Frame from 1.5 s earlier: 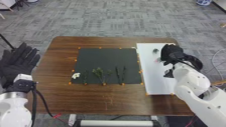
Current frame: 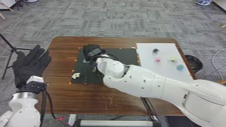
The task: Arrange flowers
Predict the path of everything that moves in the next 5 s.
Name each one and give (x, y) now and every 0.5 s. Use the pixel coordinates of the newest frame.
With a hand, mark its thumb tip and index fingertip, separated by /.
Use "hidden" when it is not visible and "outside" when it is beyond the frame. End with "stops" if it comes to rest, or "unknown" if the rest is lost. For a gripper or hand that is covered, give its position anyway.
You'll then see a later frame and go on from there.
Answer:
pale turquoise daisy: (87, 61) (89, 62) (92, 64) (95, 66) (95, 66) (94, 66) (90, 67) (88, 67) stops
left hand: (20, 52)/(38, 45) (18, 52)/(36, 45) (17, 52)/(34, 45) (15, 52)/(32, 45) (14, 54)/(31, 47) (14, 54)/(31, 47) (16, 54)/(33, 47) (17, 54)/(34, 47) (19, 55)/(35, 48) (21, 56)/(37, 49) (22, 53)/(38, 47)
right hand: (88, 62)/(86, 59) (92, 63)/(89, 60) (95, 64)/(93, 61) (99, 65)/(96, 61) (100, 66)/(97, 62) (97, 68)/(93, 65) (95, 70)/(91, 66) (94, 70)/(90, 67) (112, 60)/(107, 55) (141, 51)/(133, 43) (173, 65)/(167, 61)

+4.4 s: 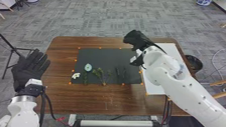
blue flower: (180, 67) hidden hidden (182, 67) (184, 67) (184, 66) (185, 66) (184, 66) (178, 64) (169, 62) (130, 55)
left hand: (21, 56)/(37, 49) (22, 54)/(38, 47) (24, 50)/(41, 44) (26, 49)/(42, 43) (27, 50)/(43, 44) (28, 51)/(44, 45) (28, 51)/(44, 45) (28, 52)/(44, 46) (26, 53)/(42, 47) (25, 55)/(41, 49) (26, 58)/(41, 52)
right hand: (132, 50)/(124, 41) (172, 63)/(165, 58) (180, 73)/(175, 69) (183, 74)/(180, 70) (184, 74)/(183, 70) (185, 72)/(185, 66) (183, 71)/(182, 67) (182, 73)/(181, 69) (179, 71)/(177, 67) (173, 69)/(170, 64) (134, 60)/(130, 56)

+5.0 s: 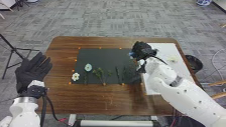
blue flower: (132, 55) (103, 59) (99, 62) (97, 62) (98, 65) (99, 66) (99, 66) stops
pink flower: hidden (158, 60) (158, 60) (158, 60) (158, 60) (158, 60) (158, 60) (158, 60) (158, 60) (158, 60) (150, 59)
left hand: (25, 59)/(41, 52) (28, 56)/(43, 50) (30, 55)/(46, 49) (29, 55)/(44, 49) (28, 55)/(43, 49) (26, 56)/(41, 50) (23, 57)/(39, 50) (21, 58)/(37, 51) (24, 55)/(39, 49) (27, 54)/(41, 48) (27, 54)/(41, 48)
right hand: (136, 60)/(132, 56) (108, 63)/(105, 59) (104, 66)/(101, 62) (102, 66)/(98, 62) (102, 67)/(99, 65) (118, 64)/(115, 61) (135, 60)/(131, 57) (152, 56)/(148, 53) (166, 61)/(162, 59) (161, 64)/(157, 62) (151, 63)/(149, 61)

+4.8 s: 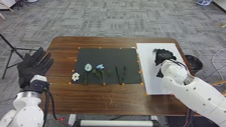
pink flower: (158, 60) (139, 57) (120, 54) (109, 62) (106, 65) stops
left hand: (27, 54)/(41, 48) (27, 54)/(41, 48) (27, 55)/(41, 49) (28, 53)/(43, 47) (31, 51)/(45, 45) (30, 51)/(44, 45) (29, 51)/(44, 45) (29, 51)/(44, 45) (28, 51)/(43, 45) stops
right hand: (158, 65)/(156, 62) (140, 61)/(138, 58) (123, 58)/(120, 54) (111, 65)/(109, 62) (108, 69)/(105, 65) (108, 70)/(105, 66) (130, 61)/(126, 58) (157, 51)/(152, 49) (174, 48)/(169, 46) (174, 58)/(170, 55) (173, 64)/(172, 61)

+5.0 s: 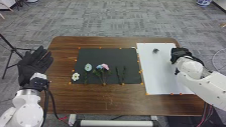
cream carnation: (173, 60) (154, 51) (137, 50) (124, 58) (121, 63) (121, 66) (121, 67) stops
left hand: (28, 52)/(42, 46) (27, 52)/(41, 46) (26, 53)/(41, 47) (26, 53)/(41, 47) (26, 53)/(40, 47) (26, 54)/(40, 48) (26, 54)/(40, 48) (26, 54)/(40, 49) (29, 53)/(43, 47) (31, 52)/(45, 46) (33, 51)/(47, 45)
right hand: (173, 64)/(172, 61) (159, 59)/(155, 53) (144, 57)/(139, 51) (128, 62)/(124, 56) (123, 66)/(120, 59) (122, 69)/(119, 61) (124, 67)/(120, 60) (128, 63)/(124, 55) (149, 54)/(146, 50) (160, 52)/(157, 49) (154, 59)/(151, 53)

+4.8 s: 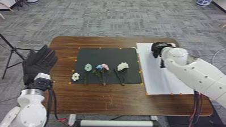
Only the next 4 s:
dark blue-green flower: (155, 52) hidden hidden hidden (131, 71) (130, 73) stops
left hand: (32, 51)/(46, 45) (34, 51)/(48, 45) (36, 50)/(50, 44) (38, 49)/(52, 44) (39, 49)/(53, 44) (38, 49)/(51, 44) (37, 49)/(51, 43) (32, 47)/(47, 41) (15, 44)/(31, 37)
right hand: (156, 57)/(153, 52) (150, 61)/(147, 56) (144, 64)/(141, 60) (138, 68)/(135, 65) (133, 71)/(130, 68) (131, 71)/(129, 67) (136, 66)/(134, 58) (160, 50)/(147, 37) (165, 41)/(151, 36)

